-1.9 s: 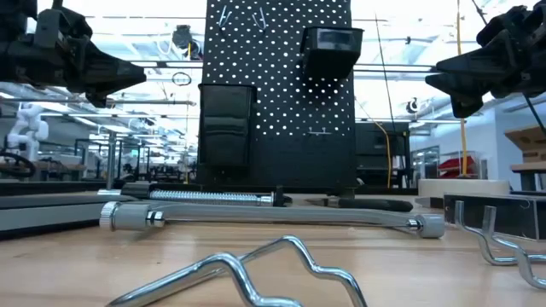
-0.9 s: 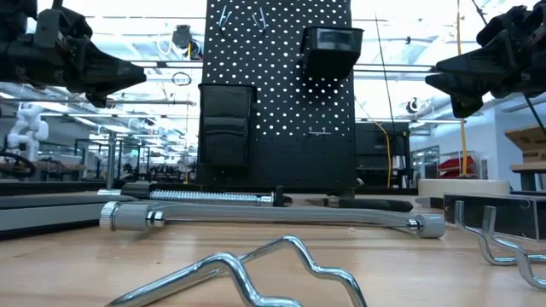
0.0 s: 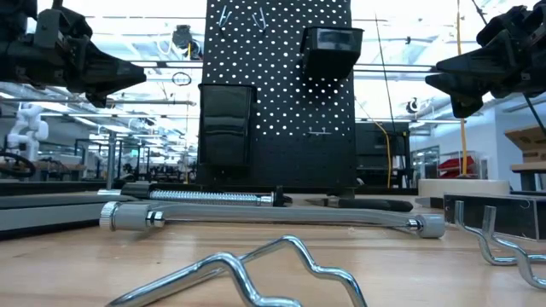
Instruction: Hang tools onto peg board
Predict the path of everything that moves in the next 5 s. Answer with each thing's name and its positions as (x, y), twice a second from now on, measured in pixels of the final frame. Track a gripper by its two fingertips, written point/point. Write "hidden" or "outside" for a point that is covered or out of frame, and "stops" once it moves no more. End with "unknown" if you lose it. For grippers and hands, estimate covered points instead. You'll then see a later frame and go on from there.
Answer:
robot's left gripper: (147, 82)/(144, 76) (147, 82)/(144, 76) (147, 82)/(144, 76) (147, 82)/(144, 76) (147, 82)/(144, 76) (147, 81)/(144, 77) (147, 66)/(146, 57) (140, 36)/(133, 26) outside (164, 7)/outside (123, 27)/(121, 17)
robot's right gripper: (436, 70)/(425, 82) (436, 69)/(425, 82) (436, 70)/(425, 82) (436, 70)/(425, 82) (435, 69)/(425, 81) (432, 55)/(423, 65) outside outside/(364, 4) outside outside/(368, 19) outside/(367, 21)

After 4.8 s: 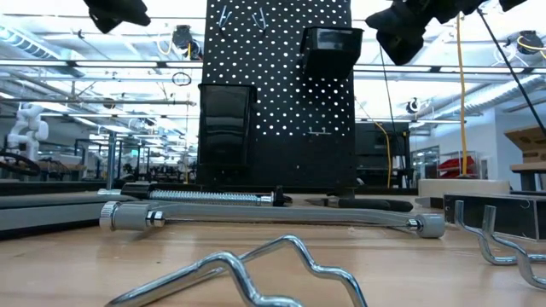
robot's left gripper: (150, 25)/(146, 15) (100, 45)/(96, 37) (94, 87)/(84, 80) (95, 114)/(94, 106) (95, 145)/(96, 139) (90, 169)/(93, 163) (97, 181)/(103, 179) (87, 207)/(91, 211) (84, 210)/(84, 213) (88, 201)/(88, 201) (113, 159)/(113, 159)
robot's right gripper: outside/(367, 21) (372, 3)/(362, 27) outside/(363, 22) outside/(359, 18) outside/(359, 17) (360, 5)/(351, 25) (355, 12)/(348, 31) stops

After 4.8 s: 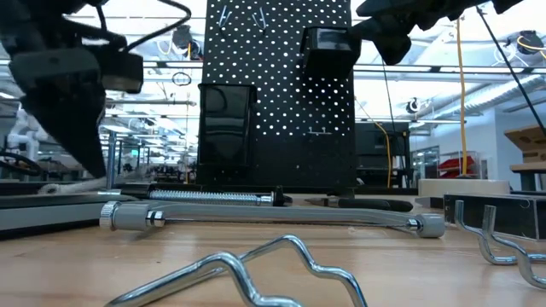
robot's left gripper: (105, 175)/(105, 175) (117, 156)/(117, 156) (122, 170)/(118, 171) (109, 176)/(101, 180) (116, 201)/(107, 206) (158, 186)/(148, 183) (117, 174)/(102, 175) (74, 197)/(54, 201) (103, 196)/(82, 200) (97, 207)/(75, 211) (88, 207)/(85, 208)

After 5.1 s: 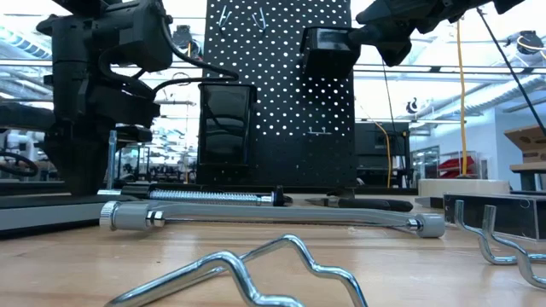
small silver wrench: hidden (96, 187) (148, 106) (193, 33) (201, 24) (195, 44) (201, 51) (200, 65) (202, 70) hidden hidden
robot's left gripper: (91, 203)/(88, 204) (93, 186)/(90, 186) (125, 138)/(123, 138) (183, 37)/(182, 35) (189, 41)/(189, 40) (182, 48)/(182, 48) (191, 44)/(190, 46) (188, 63)/(186, 64) (192, 59)/(190, 62) (196, 55)/(187, 64) (197, 43)/(192, 55)

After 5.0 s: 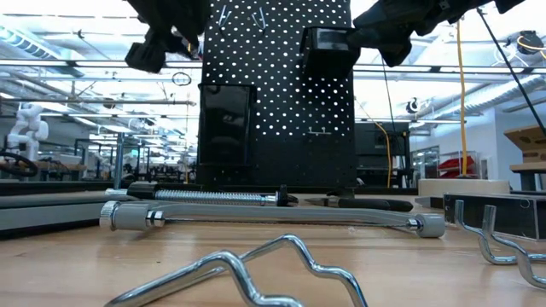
robot's left gripper: (197, 43)/(192, 55) (185, 15)/(184, 26) outside (51, 1)/outside outside outside outside outside outside outside outside
robot's right gripper: (353, 26)/(348, 41) (353, 26)/(348, 42) (352, 24)/(347, 41) (352, 25)/(347, 41) (352, 25)/(347, 41) (352, 26)/(347, 42) (359, 37)/(354, 53) (368, 37)/(362, 53) stops

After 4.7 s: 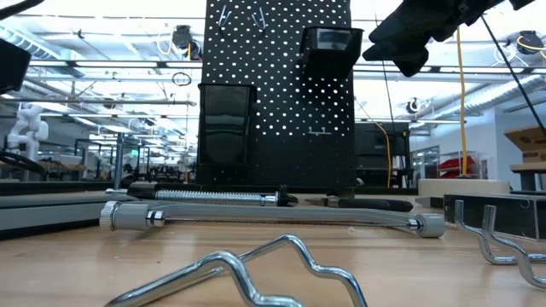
long silver wrench: hidden hidden hidden hidden (16, 137) (83, 53) (176, 3) (206, 20) (234, 2) (229, 3) (229, 36)
robot's left gripper: outside outside outside outside outside (124, 50)/(124, 49) outside (208, 21)/(209, 21) outside outside (231, 34)/(232, 34)
robot's right gripper: (369, 40)/(364, 56) (369, 40)/(363, 56) (369, 40)/(363, 56) (369, 40)/(363, 56) (369, 40)/(363, 56) (369, 40)/(363, 56) (366, 44)/(361, 59) (359, 90)/(355, 99) (379, 107)/(375, 117) (398, 119)/(394, 128) (377, 108)/(375, 116)

